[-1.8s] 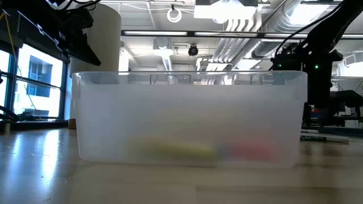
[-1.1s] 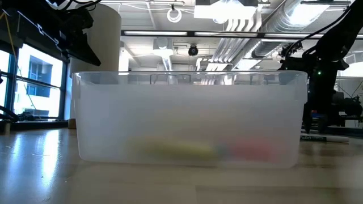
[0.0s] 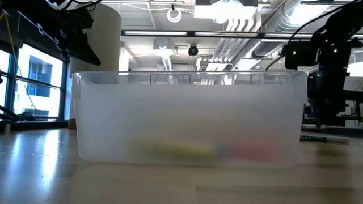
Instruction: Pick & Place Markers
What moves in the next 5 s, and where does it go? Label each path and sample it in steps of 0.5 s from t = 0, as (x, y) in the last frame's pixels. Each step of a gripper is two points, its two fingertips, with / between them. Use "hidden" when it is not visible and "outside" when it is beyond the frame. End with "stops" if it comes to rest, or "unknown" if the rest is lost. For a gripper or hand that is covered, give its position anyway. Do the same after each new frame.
robot's right gripper: (324, 129)/(325, 129) (241, 73)/(241, 74) (209, 108)/(209, 108) (212, 103)/(213, 103) (229, 81)/(232, 81) (222, 99)/(228, 99) (230, 128)/(237, 127) (239, 133)/(241, 133) (205, 78)/(206, 78) (181, 98)/(183, 98) (204, 88)/(207, 88)

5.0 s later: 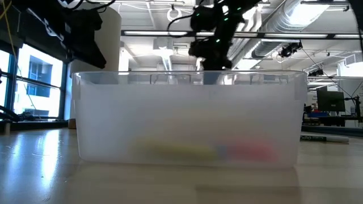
purple marker: hidden hidden hidden hidden hidden hidden (115, 21) (185, 54) (194, 101) (201, 139) (201, 139)
robot's left gripper: (104, 66)/(106, 63) (90, 66)/(80, 63) outside outside outside outside (119, 23)/(115, 21) (171, 76)/(167, 75) (172, 66)/(162, 63) (131, 37)/(130, 36) (104, 55)/(104, 55)
robot's right gripper: (204, 88)/(207, 88) (261, 63)/(261, 63) (281, 59)/(281, 59) (283, 52)/(283, 52) (283, 51)/(283, 51) (289, 48)/(289, 48) (289, 42)/(289, 42) (292, 43)/(292, 43) (302, 52)/(302, 52) (302, 51)/(302, 51) (336, 98)/(336, 98)

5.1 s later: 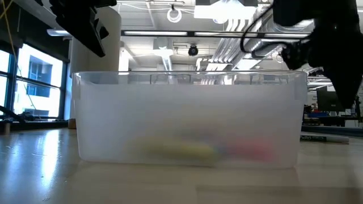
robot's left gripper: (104, 55)/(104, 54) (105, 66)/(105, 66) (108, 62)/(108, 62) (98, 46)/(98, 46) (94, 41)/(94, 41) (82, 42)/(82, 42) (83, 42)/(83, 42) (84, 43)/(84, 43) (89, 40)/(89, 40) stops
robot's right gripper: (350, 107)/(350, 107) outside outside (299, 104)/(302, 105) (186, 50)/(189, 51) (179, 101)/(181, 101) (185, 90)/(189, 89) (227, 77)/(228, 77) (250, 97)/(250, 97) (256, 121)/(263, 120) (260, 134)/(266, 133)

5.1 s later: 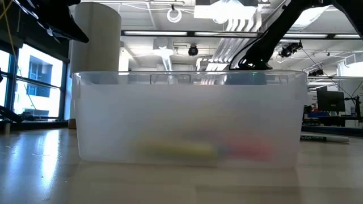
robot's left gripper: (89, 40)/(89, 40) (89, 40)/(89, 40) (89, 41)/(89, 41) (89, 41)/(89, 41) (88, 40)/(88, 40) (92, 36)/(92, 35) (107, 70)/(111, 64) (102, 112)/(110, 109) (99, 139)/(108, 140) (85, 144)/(87, 144) (86, 95)/(87, 95)
robot's right gripper: (260, 136)/(264, 136) (252, 128)/(254, 128) (210, 77)/(211, 78) (174, 89)/(175, 90) (187, 99)/(192, 99) (204, 50)/(204, 51) (257, 60)/(257, 60) (285, 64)/(285, 64) (293, 64)/(293, 64) (293, 64)/(293, 64) (297, 66)/(297, 66)

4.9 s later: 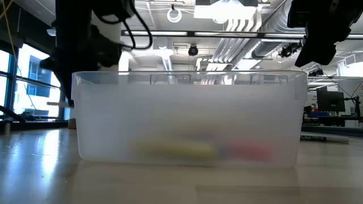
robot's left gripper: (77, 109)/(78, 109) (146, 54)/(146, 54) (190, 51)/(191, 51) (184, 47)/(184, 47) (135, 50)/(135, 50) (103, 52)/(103, 52) (88, 44)/(88, 44) (87, 49)/(87, 49) stops
robot's right gripper: (297, 66)/(297, 66) (291, 65)/(291, 65) (288, 64)/(288, 64) (288, 64)/(288, 64) (287, 62)/(287, 62) (278, 58)/(278, 58) (274, 57)/(274, 57) (264, 55)/(264, 55) (258, 88)/(258, 88) (282, 117)/(282, 117) (282, 119)/(289, 119)

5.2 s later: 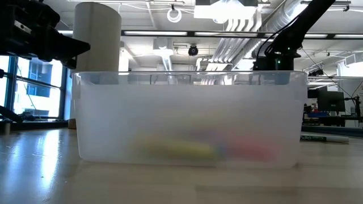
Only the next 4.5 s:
green marker: hidden hidden hidden (251, 59) (218, 38) (199, 74) (194, 126) (192, 142) stops
yellow highlighter: (175, 150) (175, 150) (175, 150) (175, 150) (175, 150) (175, 150) (170, 152) (164, 153) (159, 154) (159, 154)
pink highlighter: (250, 151) (250, 151) (250, 151) (250, 151) (250, 151) (250, 151) (256, 152) (260, 153) stops
robot's right gripper: (280, 120)/(290, 120) (280, 138)/(287, 137) (281, 129)/(283, 128) (262, 76)/(264, 77) (214, 30)/(214, 31) (195, 60)/(195, 61) (208, 132)/(206, 132) (195, 28)/(193, 36) (270, 63)/(270, 66) (296, 120)/(296, 120)

